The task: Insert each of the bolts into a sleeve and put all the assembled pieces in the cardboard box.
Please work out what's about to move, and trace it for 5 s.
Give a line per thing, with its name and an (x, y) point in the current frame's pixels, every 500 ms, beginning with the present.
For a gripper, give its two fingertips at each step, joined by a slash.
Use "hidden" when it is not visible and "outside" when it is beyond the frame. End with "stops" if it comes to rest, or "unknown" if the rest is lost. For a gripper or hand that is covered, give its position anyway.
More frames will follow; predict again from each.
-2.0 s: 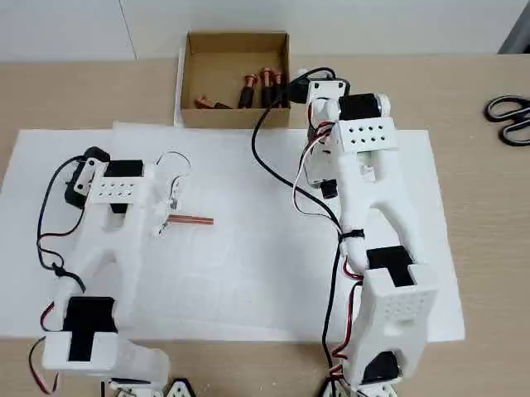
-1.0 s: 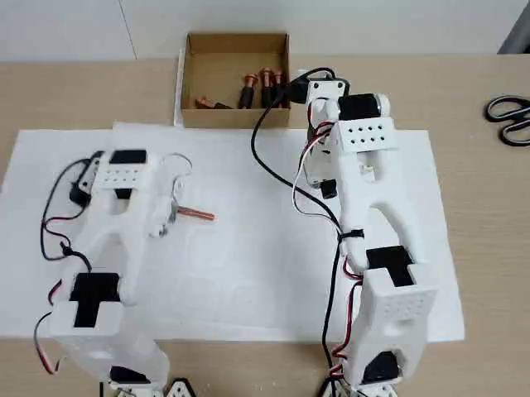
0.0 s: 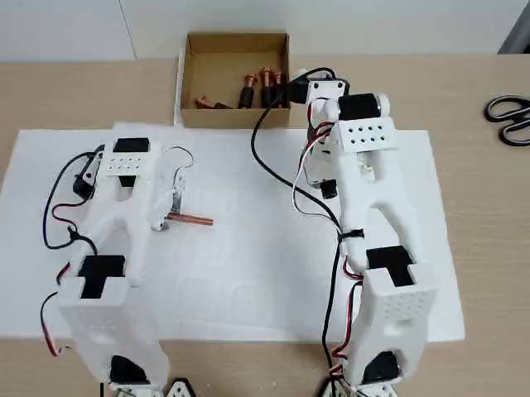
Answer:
copper bolt: (185, 218) (183, 224) (176, 201) (170, 195) (164, 195) (166, 200) (162, 216) (161, 225) (161, 227) (160, 225) (151, 187)
black sleeve: (329, 187) (329, 187) (329, 187) (329, 187) (329, 187) (328, 185) (325, 177) (324, 173) stops
left gripper: (164, 219)/(167, 208) (164, 219)/(170, 209) (159, 190)/(168, 183) (160, 177)/(170, 174) (162, 176)/(172, 178) (163, 181)/(174, 183) (160, 198)/(171, 201) (158, 208)/(169, 210) (158, 209)/(169, 211) (158, 207)/(168, 209) (148, 168)/(160, 170)
right gripper: (320, 185)/(336, 183) (320, 185)/(336, 183) (320, 185)/(336, 183) (320, 185)/(336, 183) (320, 185)/(336, 183) (320, 183)/(336, 181) (317, 175)/(333, 173) (316, 171)/(332, 169) stops

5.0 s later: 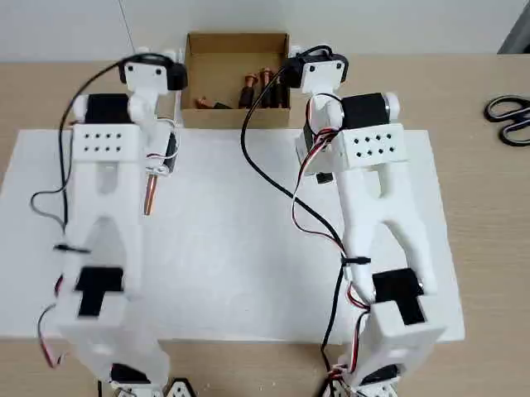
copper bolt: (152, 187) (139, 189) (131, 181) (124, 166) (161, 176) (185, 167) (238, 164) (243, 176) (251, 186) (262, 199) (265, 204)
black sleeve: (324, 173) hidden (343, 187) (306, 210) (288, 232) (283, 227) (279, 228) (279, 227) (277, 230) (274, 233) (274, 233)
left gripper: (149, 168)/(161, 170) (136, 167)/(147, 169) (123, 161)/(137, 161) (112, 151)/(127, 150) (150, 162)/(164, 160) (175, 153)/(189, 151) (229, 146)/(243, 147) (231, 158)/(245, 158) (237, 168)/(252, 167) (250, 178)/(264, 177) (253, 184)/(267, 184)
right gripper: (316, 171)/(332, 169) (330, 165)/(349, 161) (334, 190)/(352, 184) (296, 213)/(314, 204) (277, 233)/(296, 224) (270, 224)/(291, 218) (264, 225)/(287, 218) (264, 223)/(287, 217) (261, 227)/(284, 220) (259, 232)/(282, 223) (259, 232)/(281, 224)

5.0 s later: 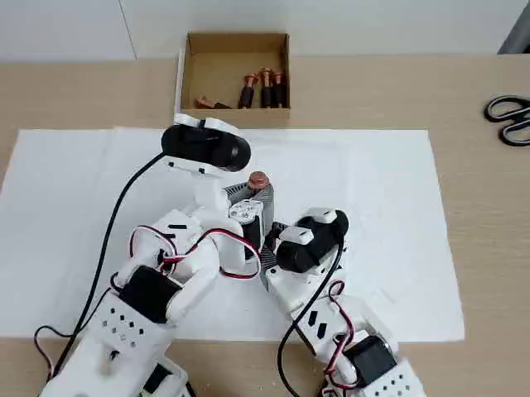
copper bolt: (265, 203) (268, 213) (269, 224) (270, 230) (272, 236) (282, 230) (296, 221) (310, 212) (274, 124) (248, 78) (241, 77)
black sleeve: (274, 233) (273, 235) (273, 236) (272, 236) (272, 235) (283, 229) (297, 222) (310, 215) (274, 127) (249, 81) (242, 80)
left gripper: (253, 184)/(267, 184) (256, 195)/(271, 197) (257, 208)/(271, 211) (258, 215)/(273, 219) (259, 224)/(274, 228) (227, 222)/(256, 227) (184, 215)/(231, 220) (140, 208)/(206, 213) (144, 213)/(205, 222) (147, 216)/(205, 227) (147, 216)/(205, 227)
right gripper: (259, 232)/(282, 224) (259, 234)/(281, 225) (258, 235)/(280, 226) (258, 235)/(281, 226) (259, 234)/(281, 225) (269, 227)/(292, 219) (283, 217)/(306, 211) (296, 207)/(320, 203) (263, 123)/(282, 118) (239, 79)/(256, 74) (234, 75)/(252, 70)

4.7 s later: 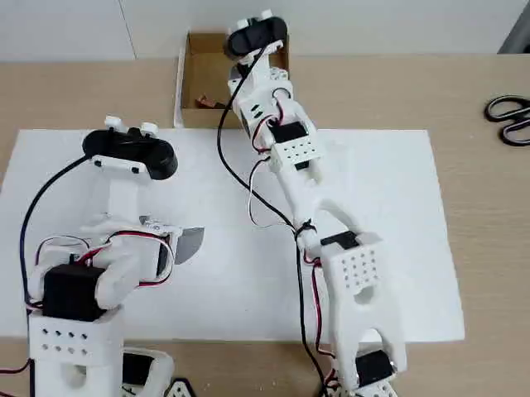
left gripper: (147, 216)/(205, 227) (147, 216)/(205, 227) (147, 216)/(205, 227) (147, 216)/(205, 227) (138, 221)/(198, 234) (128, 226)/(192, 240) (131, 224)/(194, 238) (149, 231)/(201, 240) (165, 239)/(208, 251) (127, 242)/(176, 235) (135, 244)/(184, 246)
right gripper: (234, 77)/(250, 72) (234, 74)/(255, 69) (234, 71)/(259, 65) (234, 69)/(263, 62) (319, 53)/(383, 38) (403, 37)/(503, 13) (381, 131)/(459, 119) (344, 178)/(396, 167) (329, 209)/(371, 201) (327, 228)/(374, 220) (326, 235)/(383, 231)

